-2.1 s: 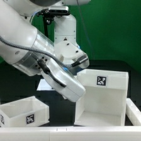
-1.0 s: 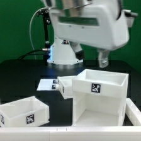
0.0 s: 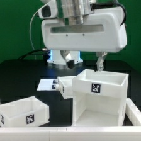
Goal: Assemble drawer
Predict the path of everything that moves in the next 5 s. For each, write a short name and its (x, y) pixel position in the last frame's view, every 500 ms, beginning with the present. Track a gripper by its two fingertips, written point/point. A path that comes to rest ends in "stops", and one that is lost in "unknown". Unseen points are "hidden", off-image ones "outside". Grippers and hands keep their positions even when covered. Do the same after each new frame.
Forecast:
large white drawer housing: (100, 99) (100, 99) (102, 99) (108, 98) (114, 98) (116, 99) stops
gripper: (73, 68)/(96, 70) (68, 82)/(90, 84) (77, 83)/(81, 83) (79, 79)/(81, 80) (96, 78)/(96, 79) (103, 79)/(103, 79) (103, 77)/(104, 81) (91, 62)/(97, 68) (64, 72)/(86, 72) (55, 75)/(81, 73) (34, 79)/(61, 75)

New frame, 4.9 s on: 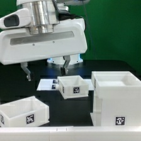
white drawer with knob: (24, 113) (24, 113) (24, 113) (23, 113) (22, 114) (24, 112) (28, 110) (35, 107) (47, 106) (60, 105) (66, 106)
gripper: (34, 79)/(61, 75) (23, 86)/(49, 82) (15, 103)/(40, 99) (23, 106)/(45, 102) (26, 105)/(40, 103) (33, 104)/(34, 104) (42, 95)/(43, 95) (44, 95)/(45, 95) (52, 92)/(53, 91) (58, 92)/(58, 92) (64, 93)/(64, 93)

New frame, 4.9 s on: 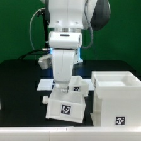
white drawer with knob: (65, 105) (67, 110) (74, 110) (78, 110) (80, 112) (81, 113) (81, 113) (82, 113) (81, 113) stops
gripper: (64, 93)/(64, 92) (65, 96)/(65, 95) (66, 97)/(66, 96) (74, 98)/(74, 98) (74, 99)/(74, 99) (76, 101)/(76, 100) (77, 101)/(77, 100) (77, 101)/(77, 101) (79, 101)/(79, 101) (75, 101)/(75, 101) (75, 102)/(74, 101)

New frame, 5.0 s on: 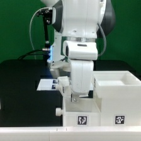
white drawer with knob: (80, 113) (80, 113) (80, 113) (78, 114) (79, 113) (76, 113) (75, 114) (72, 114) (69, 115) stops
gripper: (75, 102)/(74, 101) (74, 102)/(74, 101) (74, 101)/(74, 101) (71, 99)/(70, 99) (75, 99)/(74, 98) (71, 99)/(71, 99) (70, 101)/(70, 100) (67, 102)/(67, 101) (65, 103)/(65, 102) (63, 111)/(63, 101) (61, 114)/(61, 102)

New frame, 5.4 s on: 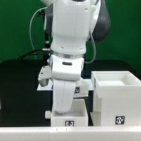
white drawer with knob: (69, 115) (72, 112) (76, 110) (80, 111) (81, 113) (81, 114) (80, 114) (80, 113) (80, 113) (84, 114) (87, 114)
gripper: (61, 112)/(61, 104) (59, 104)/(59, 103) (63, 101)/(63, 101) (67, 103)/(67, 103) (70, 106)/(70, 105) (72, 106)/(72, 106) (69, 107)/(69, 106) (68, 106)/(68, 105) (69, 106)/(69, 106) (73, 107)/(73, 107) (77, 108)/(76, 107)

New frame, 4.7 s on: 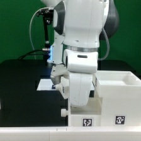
white drawer with knob: (86, 114) (88, 114) (89, 114) (89, 114) (89, 114) (89, 114) (89, 114) (90, 114) (96, 114) (105, 114) (110, 113)
gripper: (74, 107)/(74, 107) (78, 108)/(77, 107) (76, 103)/(75, 97) (54, 106)/(55, 94) (45, 116)/(48, 103) (46, 114)/(50, 102) (60, 116)/(59, 105) (59, 117)/(59, 105) (69, 117)/(69, 106) (82, 114)/(82, 103) (71, 113)/(73, 103)

